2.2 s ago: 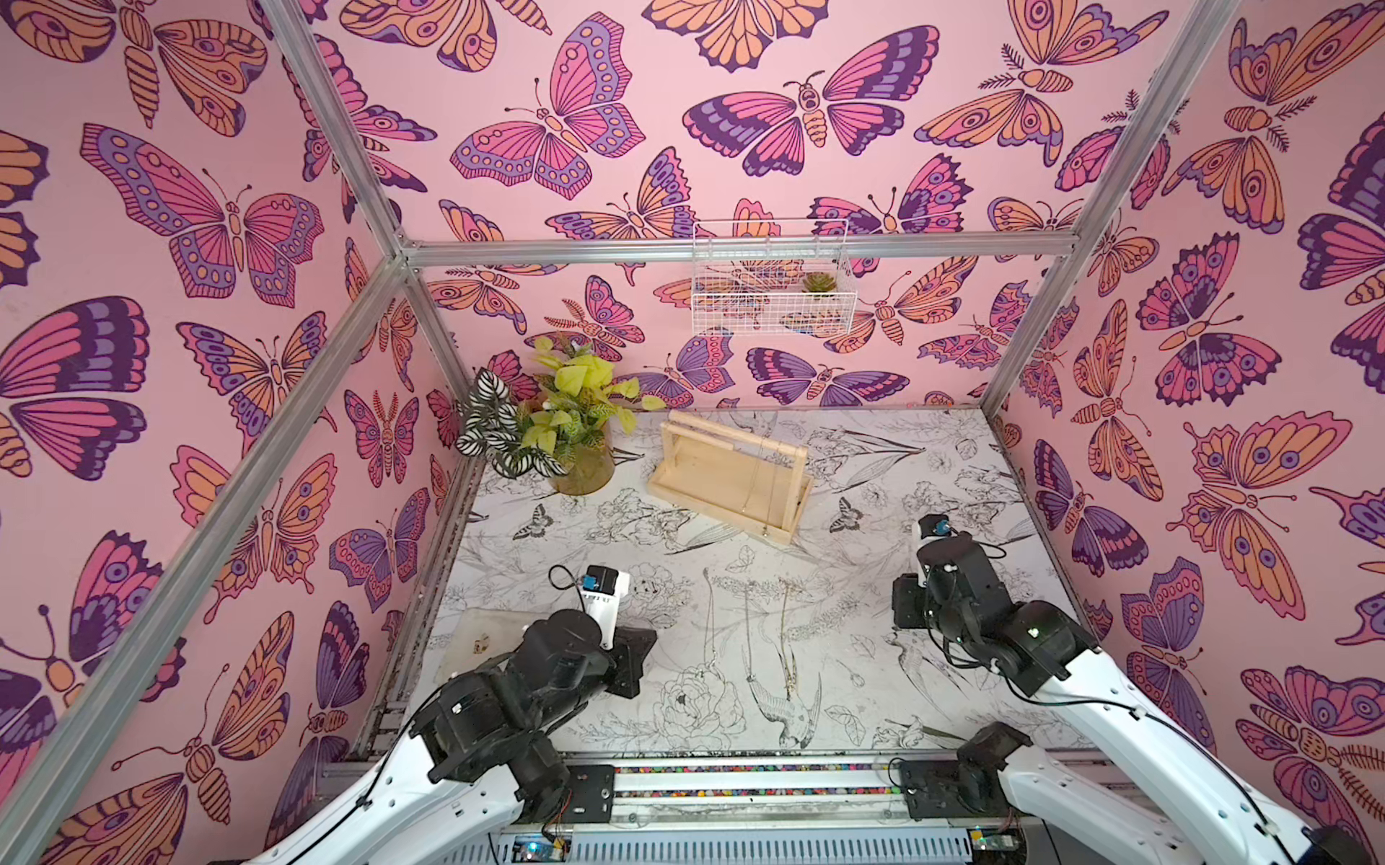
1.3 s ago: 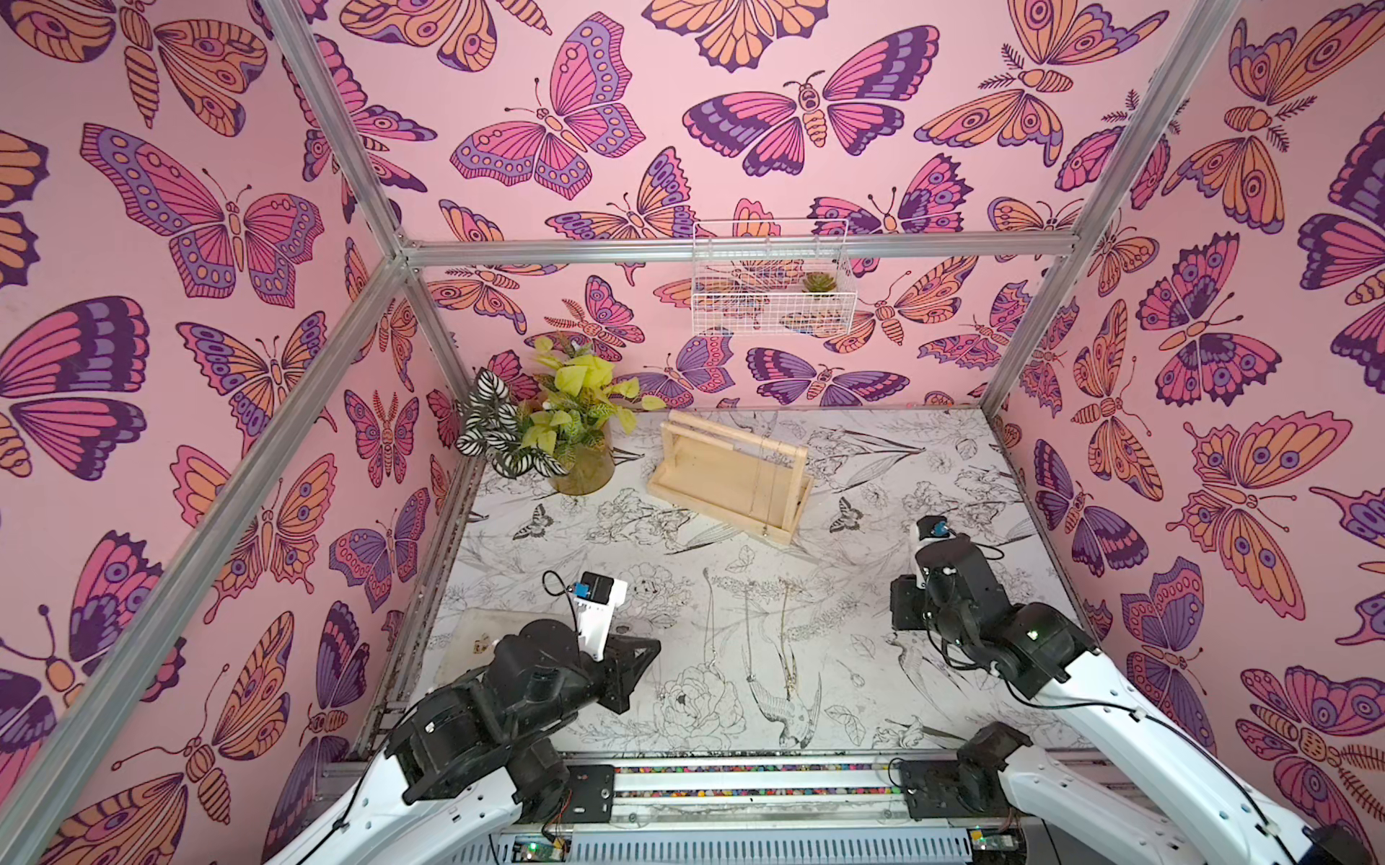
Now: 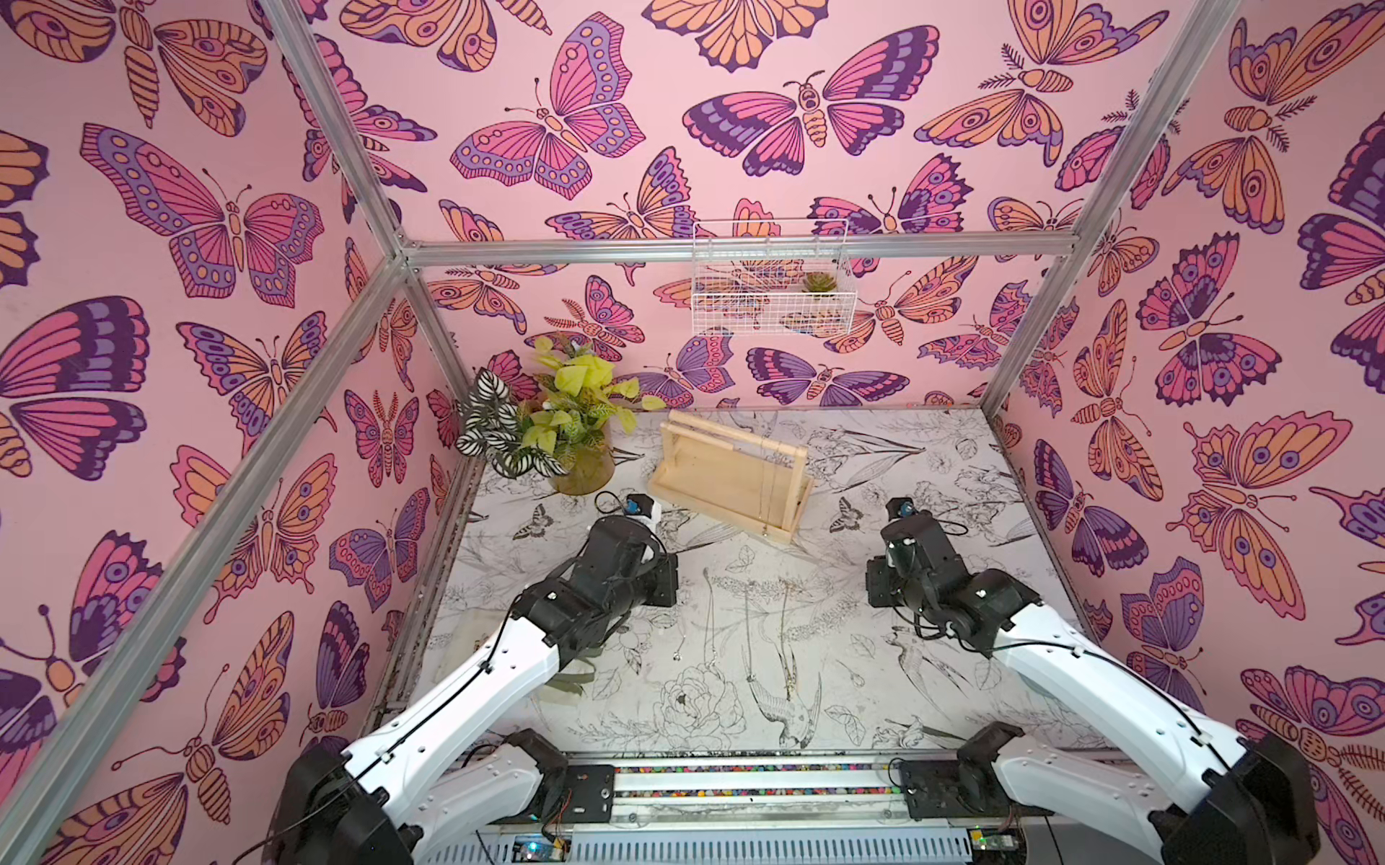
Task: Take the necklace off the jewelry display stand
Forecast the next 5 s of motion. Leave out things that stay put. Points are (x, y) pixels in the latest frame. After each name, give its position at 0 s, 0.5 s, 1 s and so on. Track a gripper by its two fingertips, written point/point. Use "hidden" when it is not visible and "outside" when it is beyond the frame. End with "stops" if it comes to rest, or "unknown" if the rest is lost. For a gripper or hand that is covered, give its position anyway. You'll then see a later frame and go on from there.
robot's left gripper: (672, 564)/(673, 564) (678, 554)/(678, 554) (680, 555)/(681, 555) (675, 547)/(691, 547) (683, 512)/(704, 513) (691, 506)/(711, 508) (693, 509)/(713, 510) (694, 508)/(714, 510) (694, 510)/(714, 512) (700, 513)/(719, 515) (739, 513)/(761, 518)
robot's right gripper: (870, 570)/(884, 569) (864, 572)/(877, 571) (864, 581)/(877, 580) (865, 581)/(878, 580) (845, 566)/(861, 564) (790, 528)/(815, 525) (780, 513)/(803, 513) (781, 513)/(811, 522) (779, 501)/(807, 512) (803, 484)/(831, 496) (830, 468)/(858, 482)

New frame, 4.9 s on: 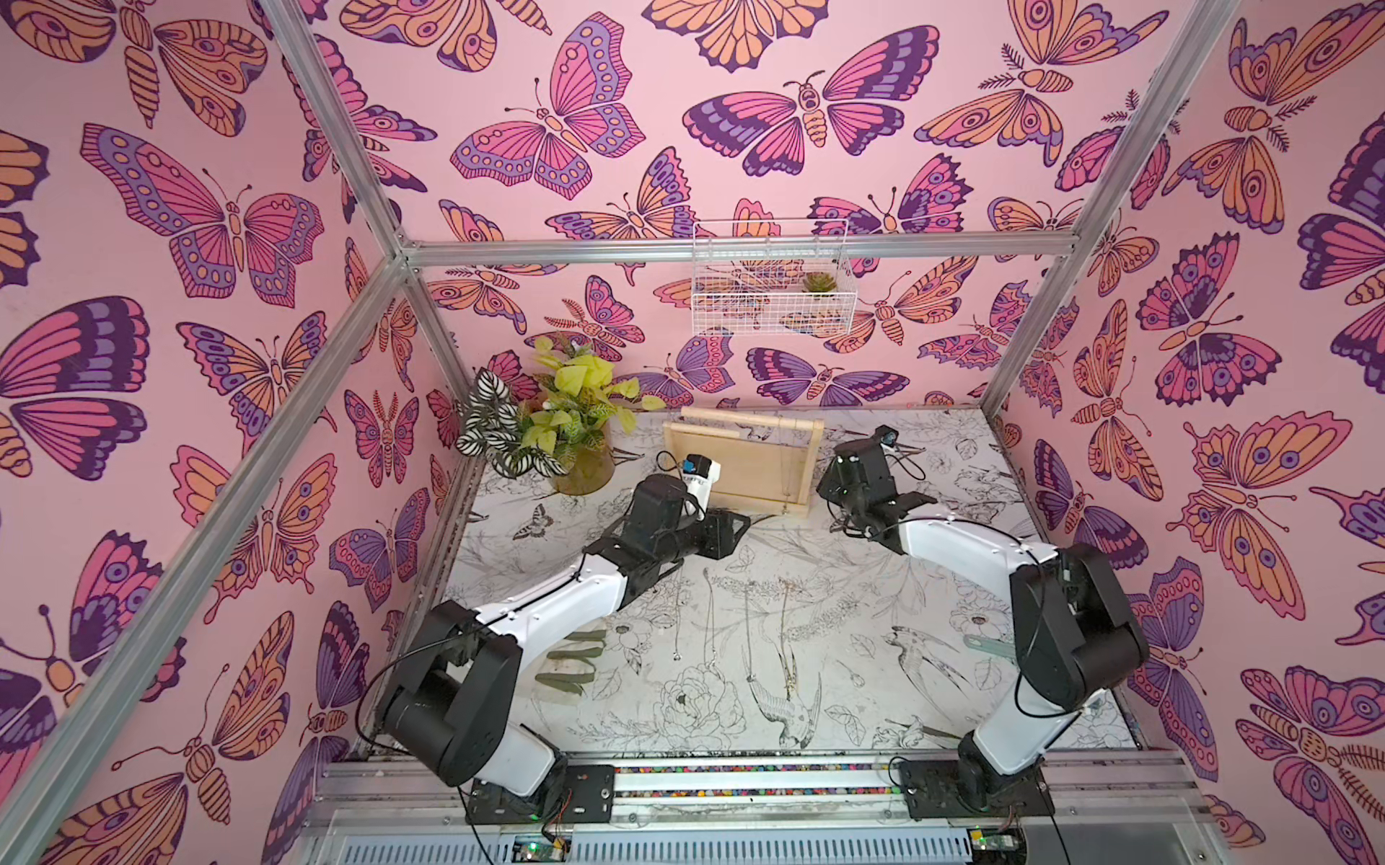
robot's left gripper: (729, 518)/(750, 522) (746, 502)/(768, 509) (767, 476)/(782, 482) (778, 462)/(794, 468) (777, 441)/(788, 445) (781, 434)/(782, 434) (749, 430)/(749, 430) (744, 427)/(762, 433) (755, 439)/(778, 447) (763, 431)/(782, 438) (774, 436)/(775, 436)
robot's right gripper: (828, 470)/(856, 484) (860, 485)/(891, 498) (874, 514)/(906, 523) stops

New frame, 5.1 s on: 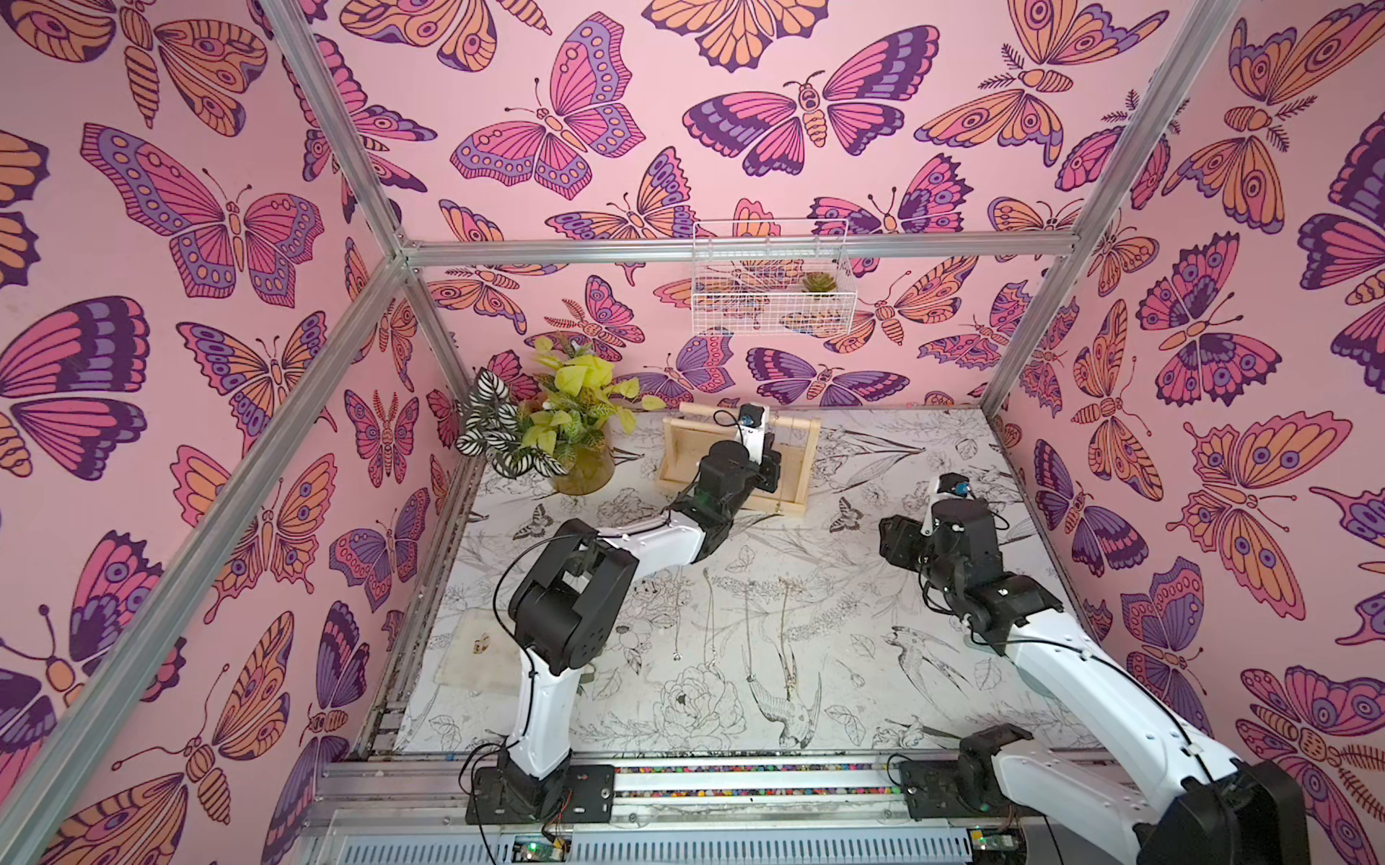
thin chain necklace: hidden hidden hidden hidden hidden hidden (768, 544) (822, 616) (838, 652) (844, 658) (854, 660)
robot's left gripper: (774, 437)/(774, 437) (740, 421)/(741, 421) (707, 413)/(708, 413) (663, 406)/(663, 406) (652, 393)/(652, 393) (704, 416)/(704, 416) (775, 502)/(775, 503) (832, 594)/(833, 595) (848, 634)/(849, 635) (852, 635)/(853, 636) (869, 645)/(870, 646)
robot's right gripper: (881, 522)/(911, 532) (881, 524)/(911, 533) (881, 524)/(911, 533) (880, 524)/(910, 533) (879, 524)/(909, 533) (879, 525)/(909, 535) (892, 530)/(924, 540) (903, 541)/(935, 552) (914, 544)/(947, 555) stops

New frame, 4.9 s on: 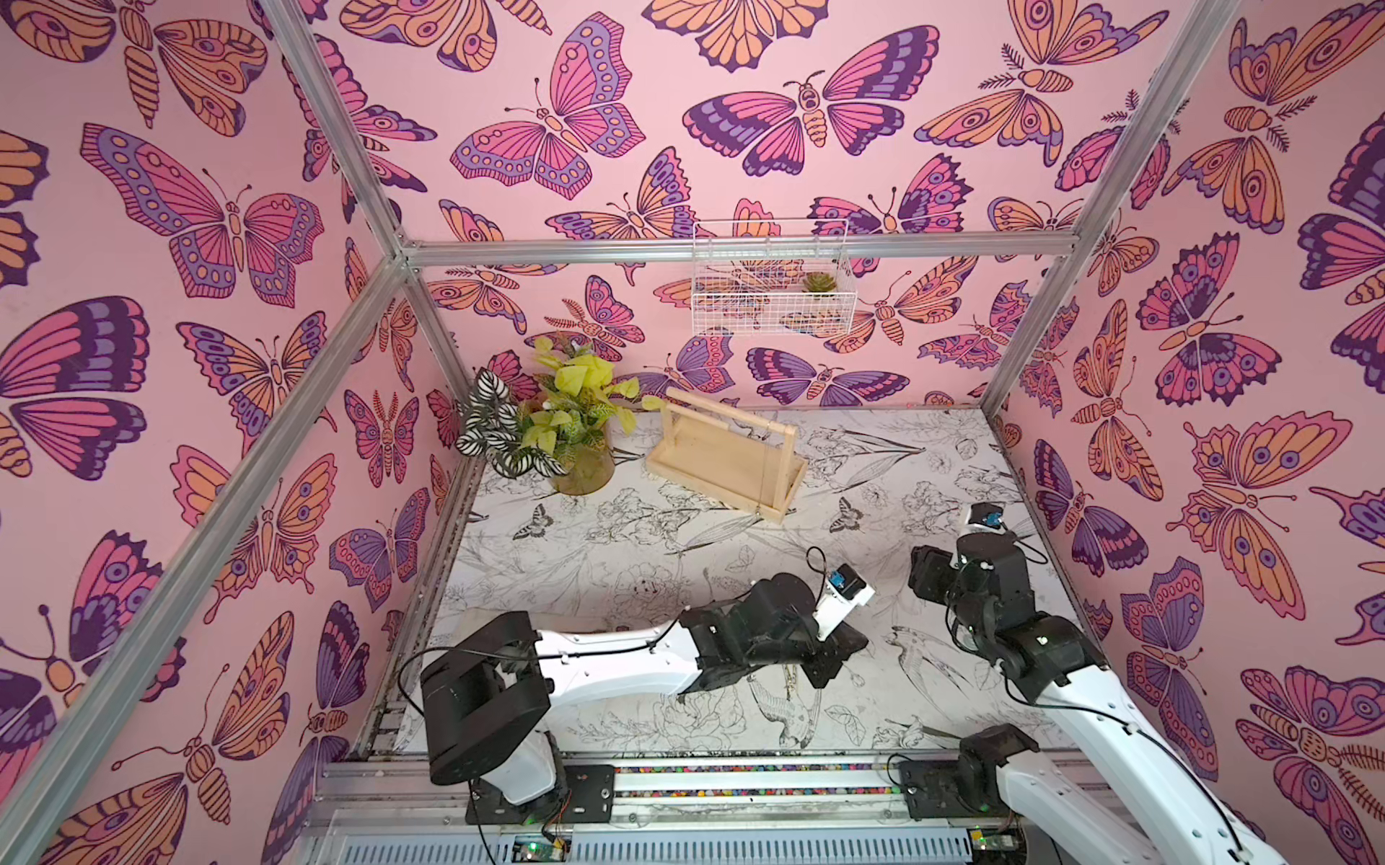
thin chain necklace: (853, 660) (860, 663) (860, 666) (846, 649) (838, 621) (838, 621) hidden hidden hidden (835, 618) (835, 618)
robot's left gripper: (866, 643)/(866, 643) (876, 644)/(877, 645) (871, 651)/(872, 652) (856, 610)/(856, 611) (849, 569)/(850, 570) (834, 566)/(849, 578) (772, 511)/(788, 518) (745, 531)/(762, 538) (736, 536)/(753, 544) (735, 539)/(751, 547) (729, 545)/(744, 552)
robot's right gripper: (913, 551)/(946, 561) (914, 552)/(948, 563) (915, 556)/(948, 567) (910, 556)/(943, 567) (903, 558)/(935, 568) (898, 561)/(930, 571) (851, 605)/(879, 608) (819, 617)/(844, 617) (831, 632)/(843, 633) (831, 639)/(839, 640) (840, 664)/(848, 665)

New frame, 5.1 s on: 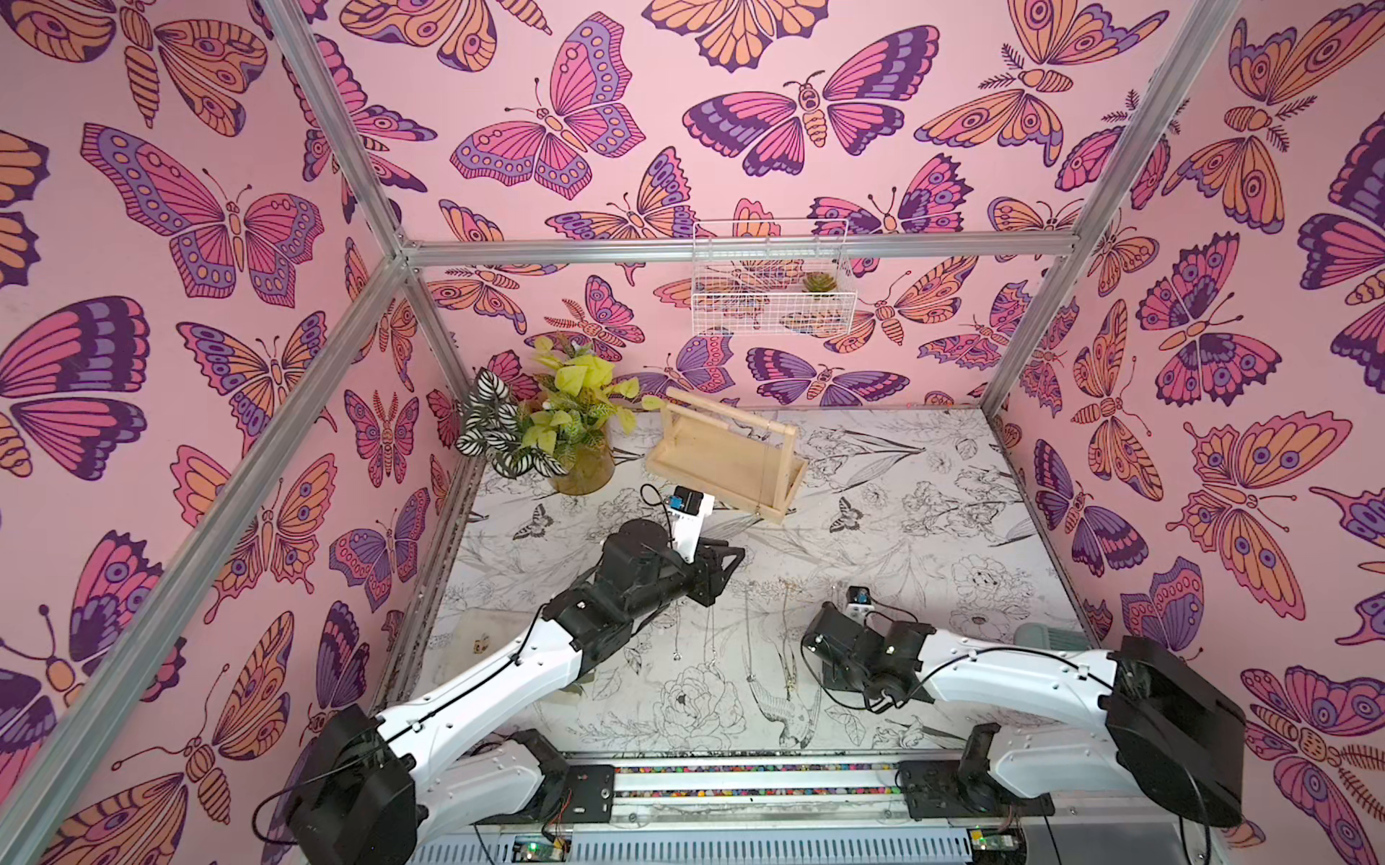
robot's right gripper: (840, 666)/(848, 667) (844, 665)/(855, 666) (847, 639)/(864, 640) (834, 641)/(850, 641) (829, 645)/(842, 646) (830, 659)/(841, 660) (840, 671)/(851, 672) (838, 672)/(857, 673) (840, 657)/(848, 658) (829, 659)/(834, 659) (833, 664)/(849, 665)

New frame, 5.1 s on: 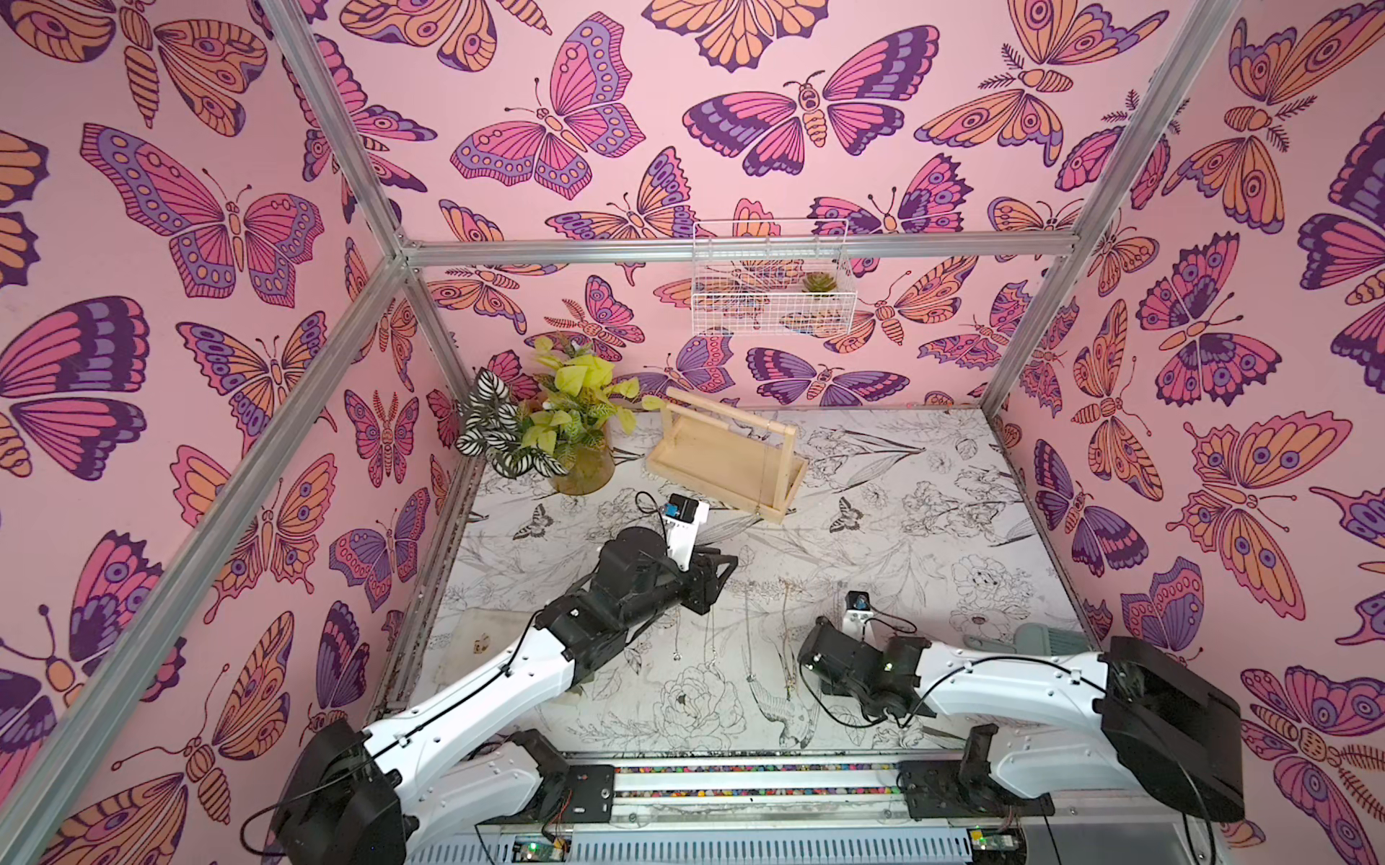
robot's left gripper: (720, 553)/(736, 560) (720, 553)/(736, 560) (722, 546)/(741, 553) (729, 492)/(749, 496) (724, 481)/(744, 484) (710, 483)/(729, 486) (725, 493)/(745, 496) (780, 485)/(801, 493) (784, 431)/(803, 438) (788, 428)/(797, 431) (784, 429)/(785, 429)
robot's right gripper: (835, 664)/(849, 666) (836, 668)/(844, 669) (839, 619)/(863, 622) (831, 563)/(857, 561) (767, 504)/(799, 501) (780, 471)/(815, 477) (820, 476)/(852, 486) (859, 485)/(892, 497) (891, 515)/(926, 527) stops

